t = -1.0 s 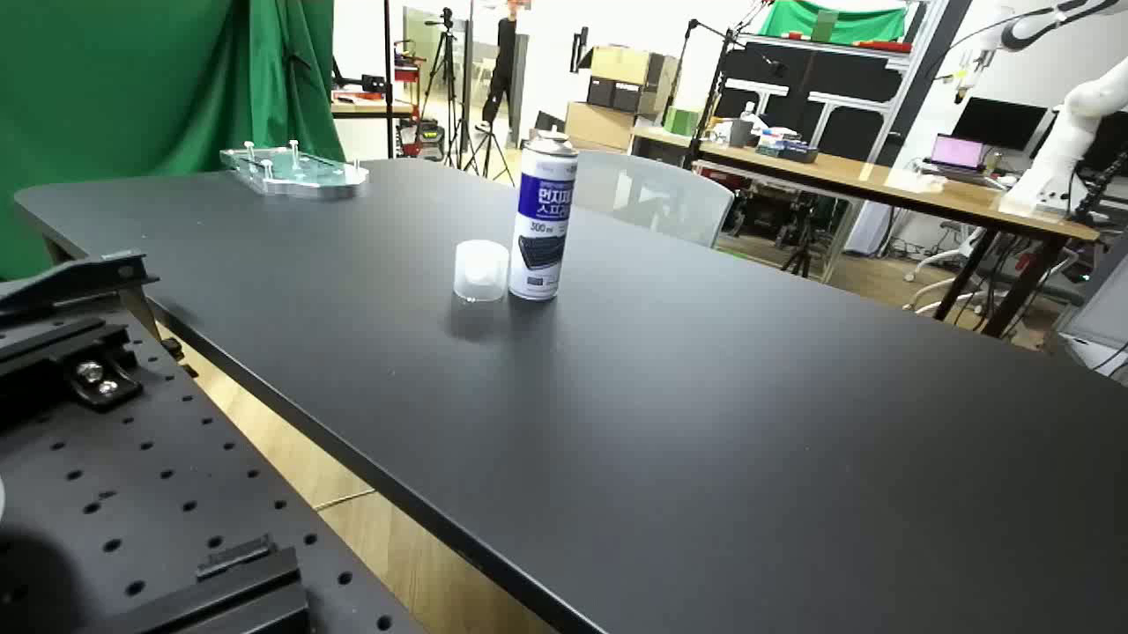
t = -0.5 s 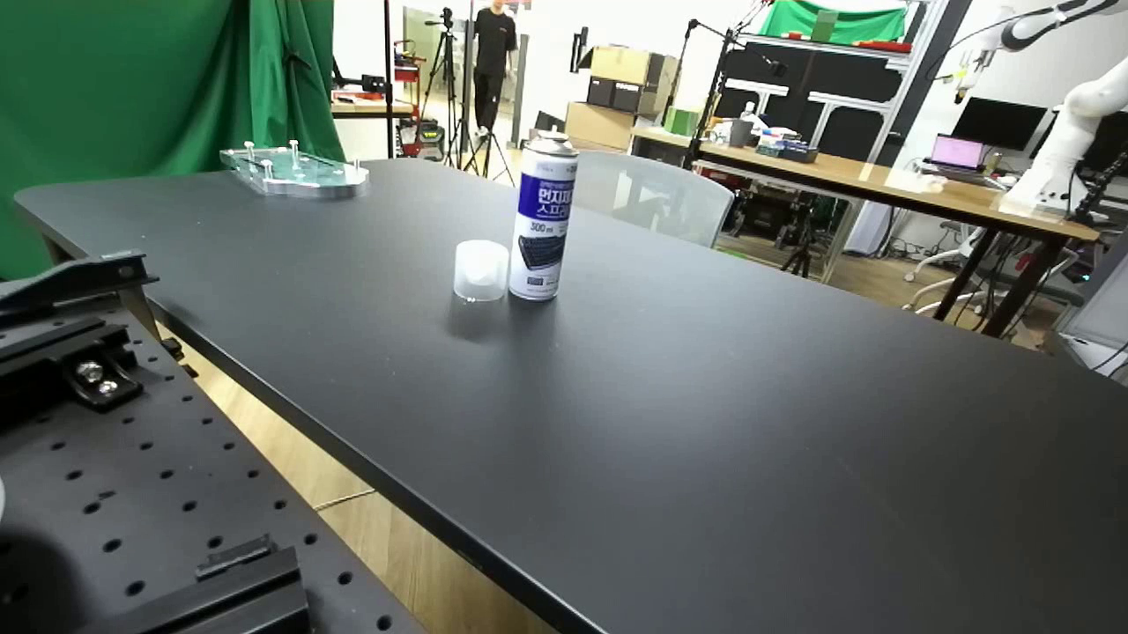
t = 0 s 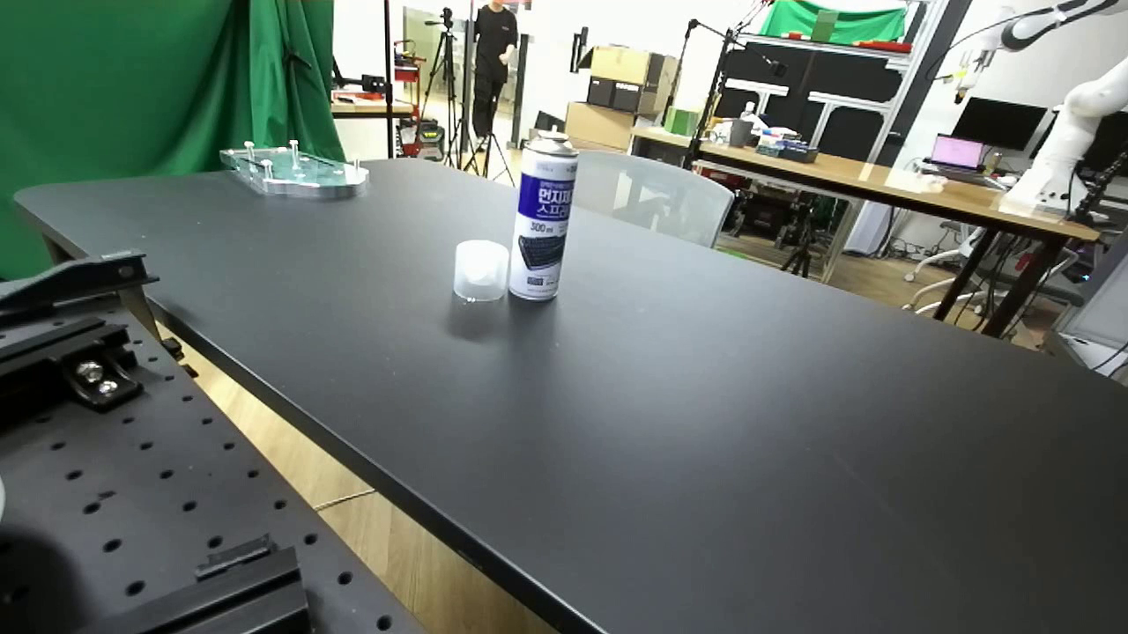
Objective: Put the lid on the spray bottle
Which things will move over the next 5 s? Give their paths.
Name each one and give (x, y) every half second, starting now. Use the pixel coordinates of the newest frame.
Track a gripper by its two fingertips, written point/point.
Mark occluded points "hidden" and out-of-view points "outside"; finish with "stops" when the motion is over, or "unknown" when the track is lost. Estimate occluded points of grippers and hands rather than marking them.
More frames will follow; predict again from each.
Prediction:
gripper: outside outside (471, 94)/(423, 88) (468, 109)/(430, 102) (470, 147)/(465, 130) (470, 212)/(483, 188) (464, 251)/(481, 226) (475, 255)/(488, 228) (479, 262)/(490, 234) (476, 273)/(485, 248) (475, 268)/(481, 249)

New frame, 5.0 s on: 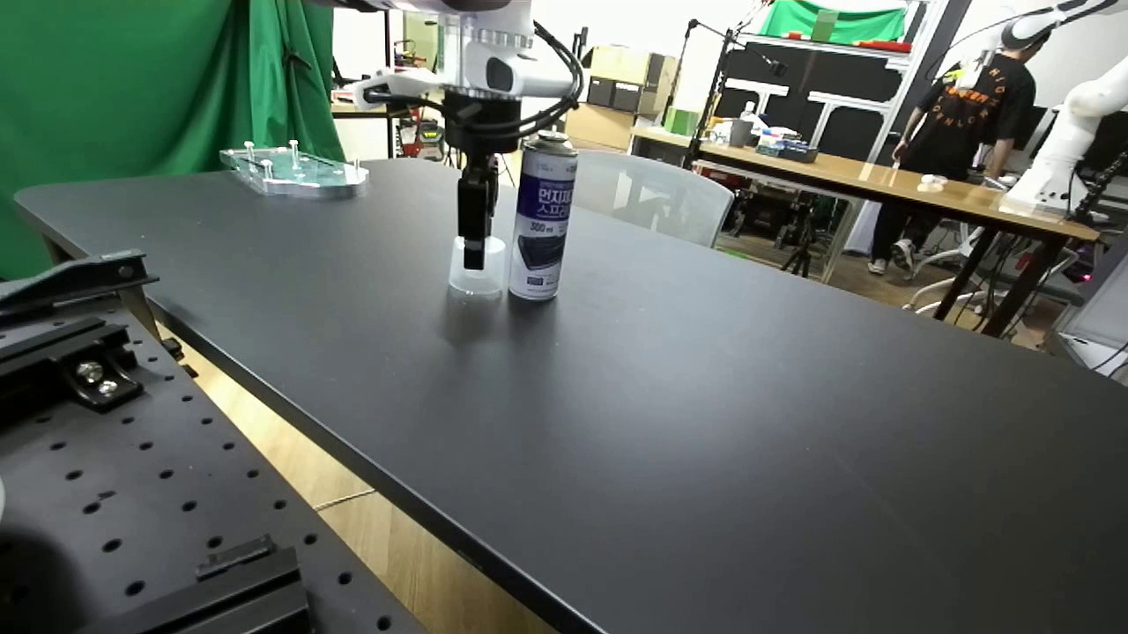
translucent white plastic lid: (478, 266) (464, 197) (481, 106) (518, 64) (548, 70) (553, 82) (553, 97) (551, 105) (549, 112) (548, 118) (547, 123)
gripper: (475, 268)/(481, 249) (463, 196)/(463, 184) (466, 91)/(466, 96) (524, 59)/(519, 68) (551, 64)/(542, 69) (556, 76)/(546, 76) (557, 91)/(548, 89) (553, 101)/(545, 97) (548, 109)/(542, 104) stops

